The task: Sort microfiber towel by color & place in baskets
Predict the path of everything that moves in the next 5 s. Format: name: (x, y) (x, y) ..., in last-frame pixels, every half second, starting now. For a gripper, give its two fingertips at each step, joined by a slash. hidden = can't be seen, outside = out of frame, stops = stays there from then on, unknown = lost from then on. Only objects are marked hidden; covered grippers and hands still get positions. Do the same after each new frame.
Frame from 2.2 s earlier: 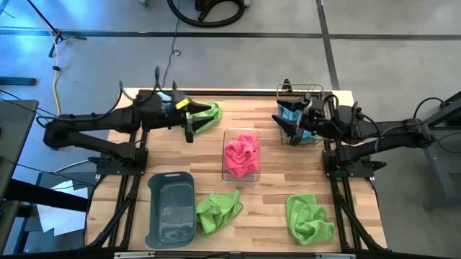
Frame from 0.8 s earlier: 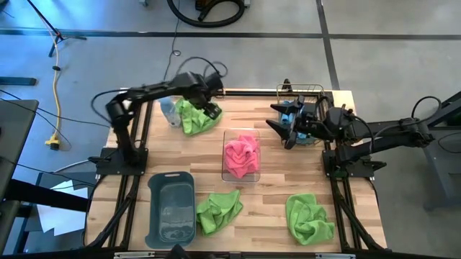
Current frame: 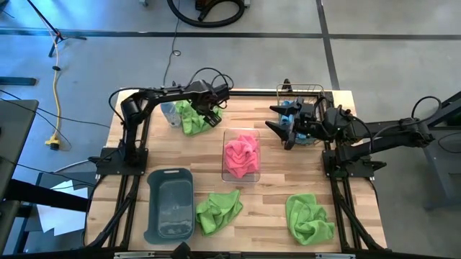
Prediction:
green microfiber towel: (198, 117) (199, 117) (199, 118) (200, 119) (203, 122) (205, 118) (207, 95) (212, 113) (210, 138) (182, 186) (169, 201)
robot's left gripper: (200, 112)/(206, 118) (202, 116)/(209, 120) (197, 118)/(204, 121) (198, 123)/(206, 126) (203, 128)/(205, 129) (205, 117)/(205, 117) (199, 92)/(199, 92) (203, 93)/(203, 93) (201, 131)/(201, 131) (174, 175)/(174, 175) (160, 196)/(160, 196)

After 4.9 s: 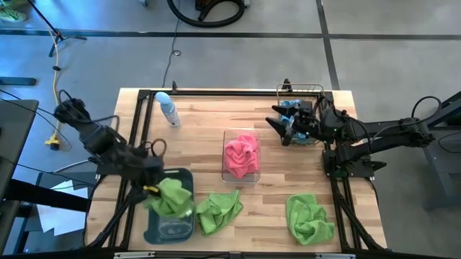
green microfiber towel: (170, 199) (167, 207) (172, 209) (172, 208) (173, 207) stops
robot's left gripper: (162, 194)/(162, 194) (165, 202)/(165, 202) (183, 195)/(183, 195) (176, 200)/(176, 200) (174, 197)/(174, 197) (170, 197)/(171, 203) (161, 183)/(160, 195) (200, 137)/(203, 149) (220, 136)/(220, 146) stops
robot's right gripper: (266, 118)/(272, 108) (266, 125)/(272, 113) (266, 132)/(272, 119) (266, 133)/(271, 121) (266, 132)/(271, 121) (266, 132)/(271, 121) (266, 133)/(271, 122) (265, 127)/(268, 117) (267, 127)/(267, 116) (267, 129)/(266, 118) (271, 147)/(265, 137)

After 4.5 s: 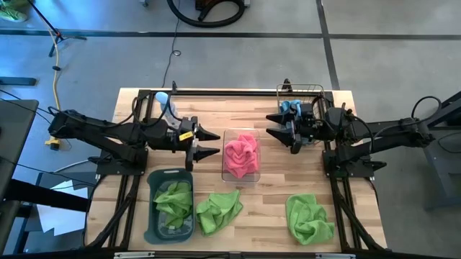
green microfiber towel: (308, 219) (308, 219) (308, 219) (308, 219) (309, 219) (310, 219) (302, 215) (263, 208) (240, 150) (246, 138) (248, 136)
robot's left gripper: (220, 139)/(220, 150) (220, 138)/(220, 149) (219, 131)/(221, 142) (218, 128)/(221, 139) (218, 128)/(221, 139) (218, 128)/(221, 139) (211, 121)/(213, 134) (204, 116)/(204, 128) (203, 115)/(203, 127) (205, 117)/(206, 130) (205, 117)/(206, 130)
robot's right gripper: (267, 129)/(266, 118) (271, 147)/(265, 137) (282, 182)/(281, 168) (308, 219)/(316, 207) (304, 222)/(315, 214) (302, 219)/(310, 213) (305, 221)/(306, 221) (273, 208)/(273, 208) (247, 155)/(247, 155) (250, 140)/(250, 139) (253, 137)/(253, 136)

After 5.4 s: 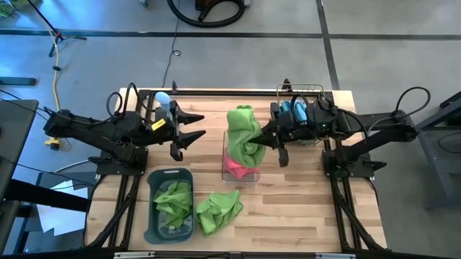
green microfiber towel: (245, 137) (240, 135) (240, 135) (240, 136) (236, 135) (236, 129) (237, 124) (205, 110) (185, 148) (176, 191) (174, 200)
robot's left gripper: (205, 118)/(206, 131) (217, 121)/(219, 133) (230, 129)/(231, 144) (243, 137)/(241, 154) (243, 129)/(242, 145) (243, 131)/(243, 135) (242, 129)/(242, 129) (211, 114)/(211, 114) (188, 149)/(188, 149) (176, 198)/(176, 198) (165, 209)/(165, 209)
robot's right gripper: (249, 138)/(249, 138) (244, 136)/(244, 136) (245, 136)/(245, 136) (243, 134)/(243, 134) (238, 140)/(238, 139) (240, 139)/(239, 132) (245, 140)/(244, 126) (269, 126)/(270, 113) (274, 128)/(275, 115) (271, 129)/(273, 116) (271, 129)/(272, 117)

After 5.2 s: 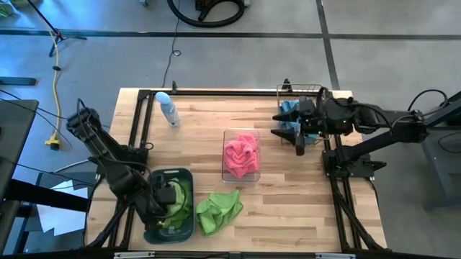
robot's left gripper: (167, 208)/(167, 208) (180, 194)/(180, 194) (170, 201)/(170, 201) (174, 204)/(174, 204) (176, 210)/(176, 210) (177, 203)/(177, 207) (169, 203)/(168, 213) (168, 189)/(168, 200) (160, 192)/(157, 204) (156, 178)/(153, 190) (166, 171)/(164, 183)
robot's right gripper: (271, 131)/(273, 119) (272, 131)/(274, 119) (272, 131)/(274, 119) (272, 131)/(274, 119) (272, 131)/(274, 119) (272, 130)/(274, 118) (272, 130)/(274, 118) (272, 129)/(274, 118) (268, 132)/(271, 120) (246, 153)/(247, 141) (206, 177)/(204, 166)

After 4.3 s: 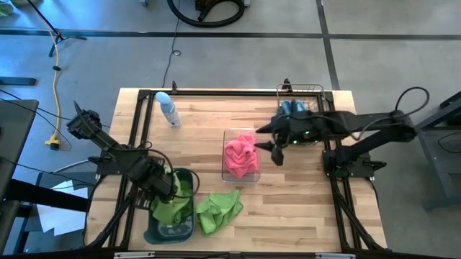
robot's left gripper: (155, 181)/(151, 193) (166, 172)/(163, 184) (176, 177)/(174, 189) (218, 168)/(219, 181) (235, 160)/(237, 171) (239, 176)/(240, 188) (232, 187)/(233, 198) (215, 202)/(218, 213) (213, 209)/(215, 219) stops
robot's right gripper: (256, 144)/(258, 132) (215, 170)/(214, 158) (210, 178)/(208, 167) (249, 153)/(248, 140) (281, 157)/(279, 143) (281, 154)/(279, 142) (281, 154)/(279, 143) (282, 158)/(281, 146) stops

